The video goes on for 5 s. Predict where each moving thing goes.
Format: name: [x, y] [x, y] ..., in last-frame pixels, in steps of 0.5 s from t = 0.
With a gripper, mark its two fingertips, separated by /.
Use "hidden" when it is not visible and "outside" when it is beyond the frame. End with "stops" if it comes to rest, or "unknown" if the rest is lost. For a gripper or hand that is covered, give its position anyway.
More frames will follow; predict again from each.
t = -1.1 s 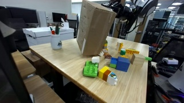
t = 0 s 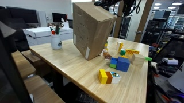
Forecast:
cardboard box: [93, 30] [99, 32] [105, 35] [115, 41] [109, 38] [102, 36] [96, 45] [95, 47] stops
long yellow patterned brick: [133, 52] [133, 52] [135, 52] [144, 53] stops
dark green and white brick: [123, 52] [124, 52] [127, 52] [135, 52] stops
yellow and white brick stack: [120, 46] [120, 46] [123, 46] [135, 47] stops
brown and white toy piece: [107, 55] [113, 54] [120, 52] [129, 52] stops
green and yellow brick stack: [106, 45] [102, 45] [99, 45] hidden hidden hidden [114, 42] stops
orange and yellow toy piece: hidden hidden [102, 47] hidden hidden [120, 45] stops
gripper: [96, 8]/[96, 6] [94, 8]/[94, 6] [102, 25]/[102, 24] [110, 34]/[110, 33] [107, 31]/[107, 30] [99, 26]/[98, 26] [93, 27]/[92, 26] [91, 27]/[86, 23] [98, 25]/[92, 17] [105, 21]/[102, 13] [115, 20]/[114, 15]

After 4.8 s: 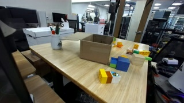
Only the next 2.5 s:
gripper: [112, 21]/[111, 14] [120, 19]/[117, 15] [123, 18]/[119, 14] stops

